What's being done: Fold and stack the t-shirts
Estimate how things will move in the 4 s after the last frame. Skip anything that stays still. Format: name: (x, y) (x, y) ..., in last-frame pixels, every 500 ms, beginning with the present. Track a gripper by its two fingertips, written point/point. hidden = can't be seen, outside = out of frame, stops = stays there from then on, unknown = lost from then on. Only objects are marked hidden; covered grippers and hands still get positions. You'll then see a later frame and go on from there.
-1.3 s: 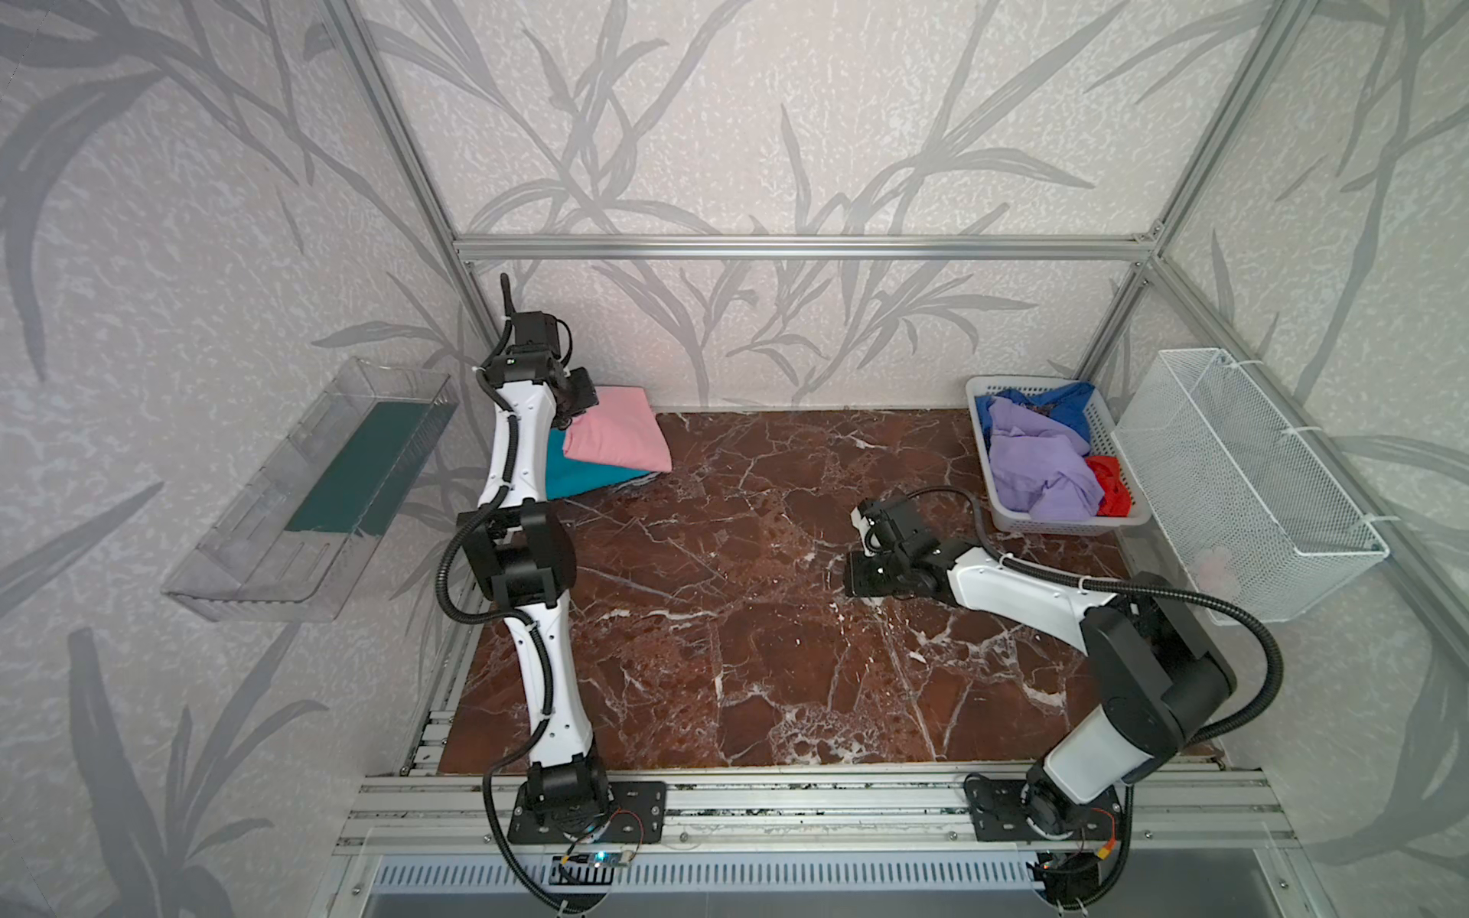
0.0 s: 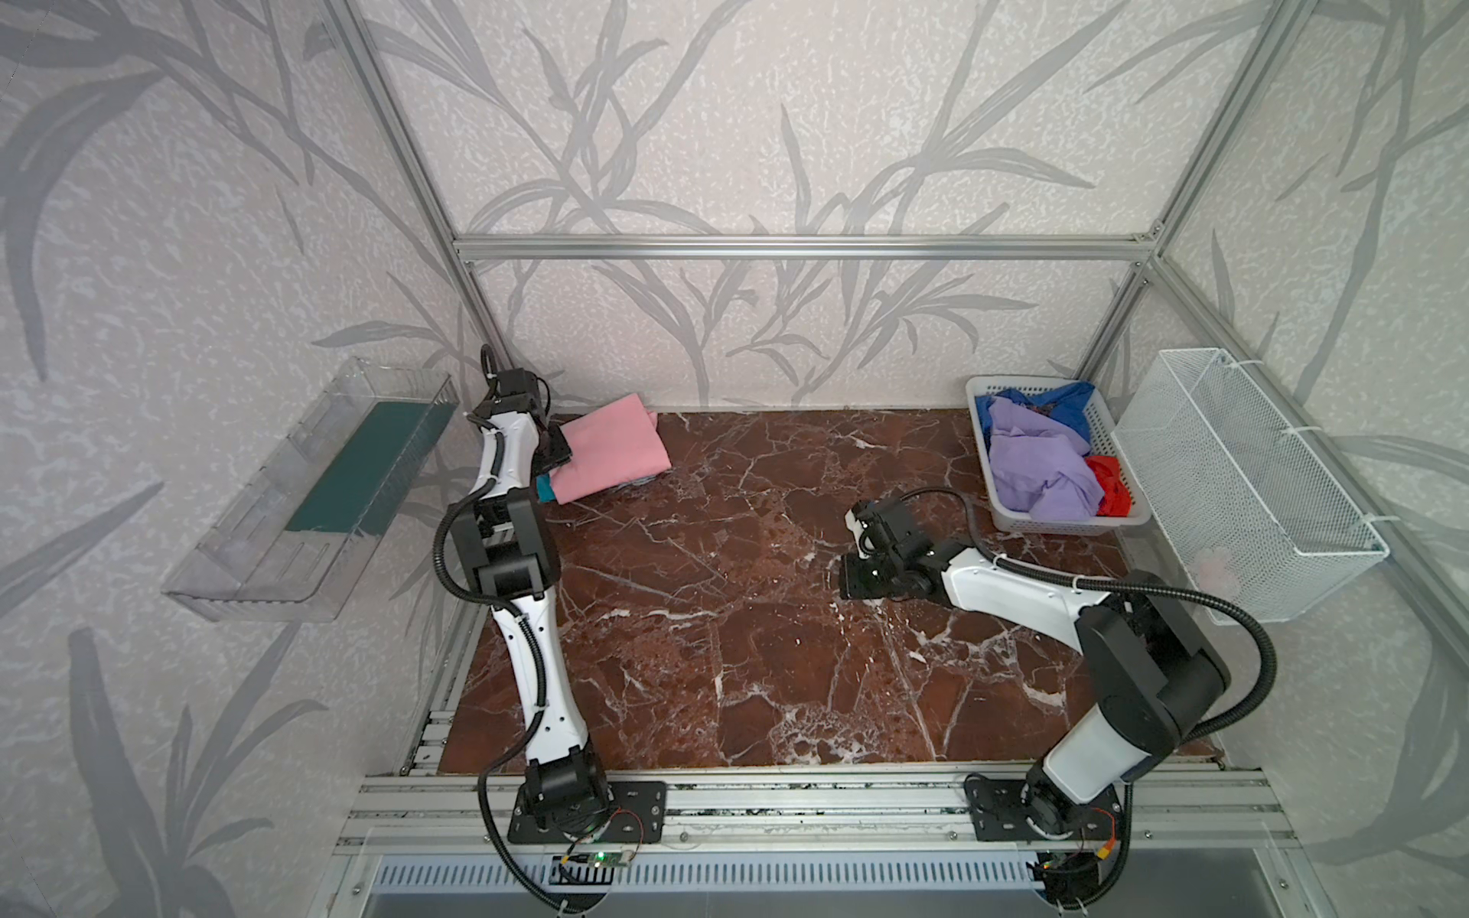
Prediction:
robot's left gripper: (539, 469)/(560, 460) (575, 420)/(575, 420) (568, 461)/(569, 461) (571, 463)/(579, 458) (622, 449)/(638, 443) (666, 503)/(723, 495) (598, 558)/(655, 558) (562, 541)/(618, 527) (562, 555)/(620, 542)
robot's right gripper: (838, 582)/(839, 582) (833, 583)/(834, 583) (824, 594)/(824, 594) (824, 581)/(825, 581) (857, 552)/(858, 552) (914, 553)/(961, 541) (977, 582)/(1039, 577) (955, 538)/(1012, 534) (941, 540)/(996, 533)

